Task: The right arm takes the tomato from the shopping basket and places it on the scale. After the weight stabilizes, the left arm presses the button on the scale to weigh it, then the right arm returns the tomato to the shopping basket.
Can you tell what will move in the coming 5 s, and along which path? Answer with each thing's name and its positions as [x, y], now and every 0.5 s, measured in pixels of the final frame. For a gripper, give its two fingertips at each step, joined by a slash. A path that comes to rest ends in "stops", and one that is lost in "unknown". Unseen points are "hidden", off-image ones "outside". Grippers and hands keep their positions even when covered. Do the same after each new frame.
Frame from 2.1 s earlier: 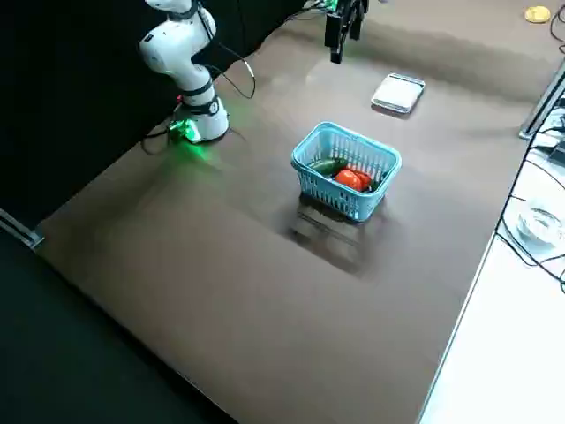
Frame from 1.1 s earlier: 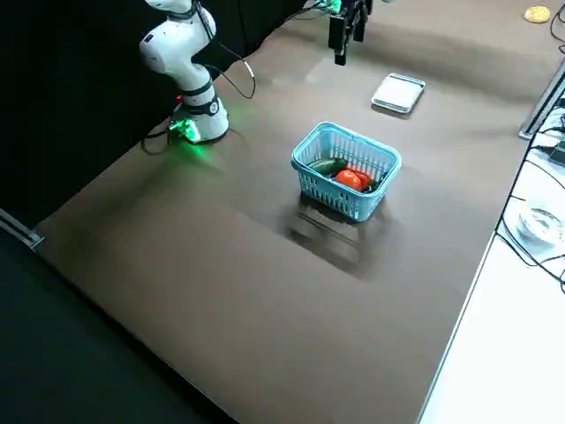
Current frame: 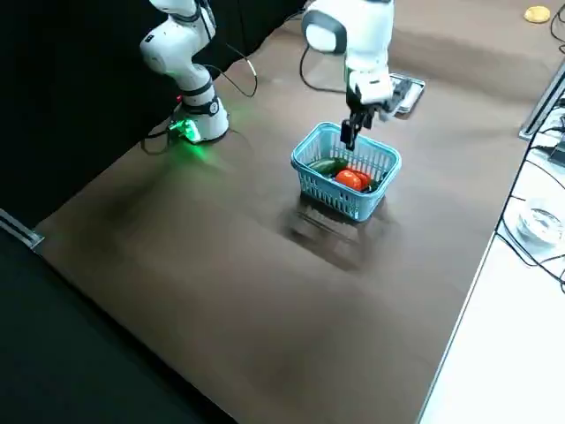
red tomato: [348, 182] [349, 182] [351, 182] [352, 176] [354, 165] [355, 155] [370, 131] [387, 103] [405, 76] hidden hidden
left gripper: [350, 149]/[344, 141] [347, 164]/[349, 155] [344, 179]/[355, 169] [343, 180]/[357, 169] [344, 171]/[359, 158] [344, 163]/[360, 148] [359, 139]/[374, 125] [378, 112]/[392, 98] [397, 84]/[410, 72] [397, 86]/[411, 74] [396, 91]/[410, 80]

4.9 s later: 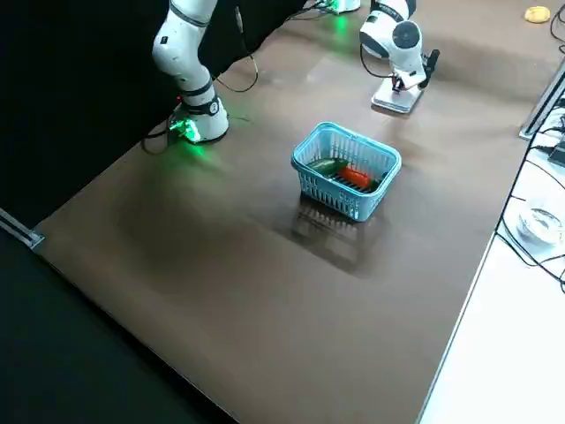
left gripper: [395, 90]/[410, 79] [396, 95]/[409, 83] [396, 100]/[409, 88] [399, 104]/[409, 89] [403, 107]/[410, 86] [393, 95]/[401, 73] [371, 74]/[385, 52] [350, 54]/[368, 32] [344, 58]/[365, 36] stops
right gripper: outside outside outside outside outside outside outside outside [442, 0]/[453, 4] [434, 19]/[439, 21] [421, 40]/[423, 40]

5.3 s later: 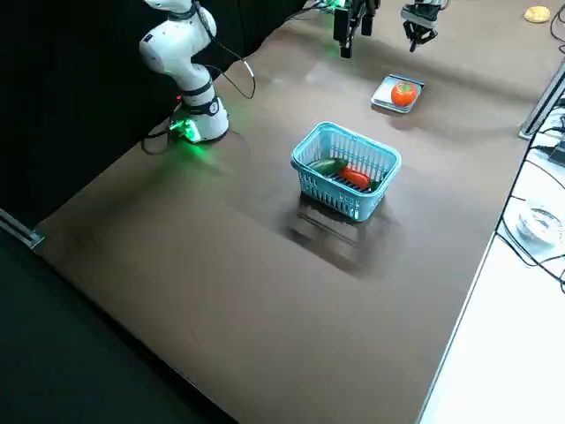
right gripper: [411, 50]/[412, 51] [405, 64]/[407, 64] [404, 70]/[405, 70] [403, 74]/[404, 75] [402, 78]/[404, 79] [401, 79]/[403, 80] [401, 80]/[403, 81] [401, 80]/[403, 81] [403, 80]/[404, 81] [404, 80]/[406, 81] outside

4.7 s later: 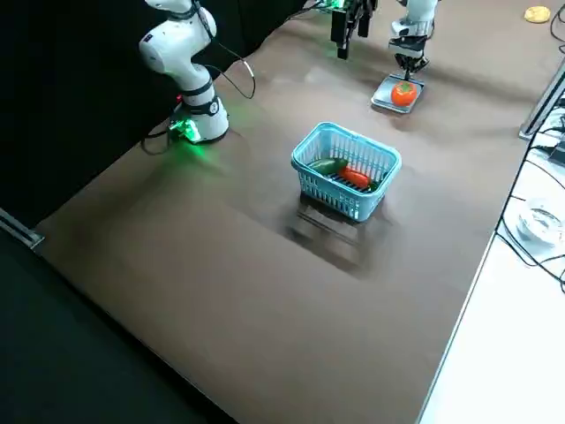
left gripper: [343, 58]/[363, 36] [342, 59]/[363, 37] [342, 59]/[362, 37] [342, 59]/[362, 37] [342, 59]/[362, 37] [341, 60]/[361, 38] [340, 60]/[361, 38] [340, 60]/[361, 38] [340, 60]/[361, 38] [340, 60]/[361, 38] [356, 64]/[376, 42]

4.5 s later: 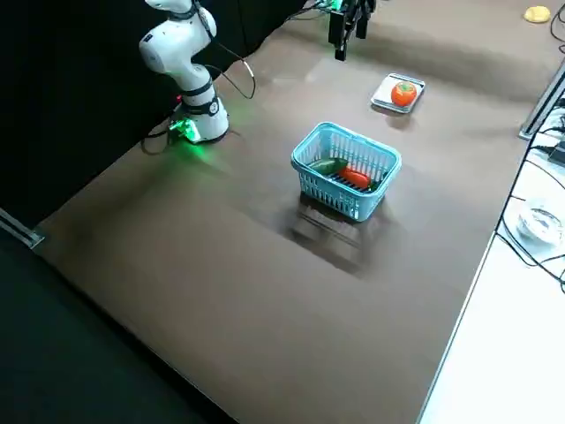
left gripper: [340, 60]/[361, 38] [357, 64]/[377, 42] [374, 68]/[392, 46] [388, 73]/[405, 52] [392, 87]/[407, 66] [396, 100]/[408, 80] [397, 102]/[408, 85] [398, 102]/[407, 88] [398, 100]/[408, 85] [397, 97]/[409, 80] [396, 95]/[410, 76]

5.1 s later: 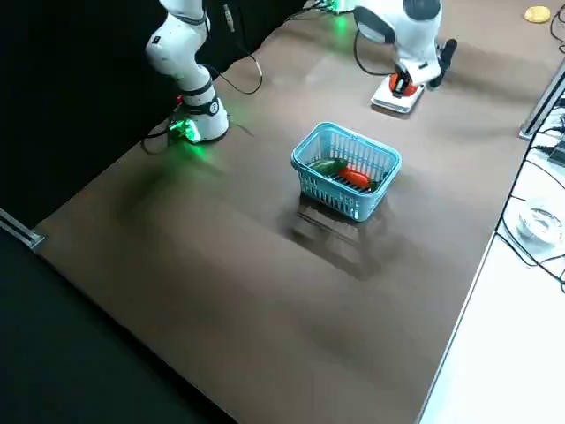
red tomato: [403, 83] [377, 105] [351, 127] [349, 145] [346, 163] [345, 172] [345, 175] stops
left gripper: [396, 95]/[410, 75] [372, 114]/[384, 96] [348, 133]/[358, 117] [345, 151]/[355, 136] [342, 169]/[353, 154] [343, 158]/[350, 144] [346, 128]/[348, 115] [348, 102]/[346, 89] [345, 91]/[350, 73] [341, 79]/[354, 58] [339, 71]/[357, 47]

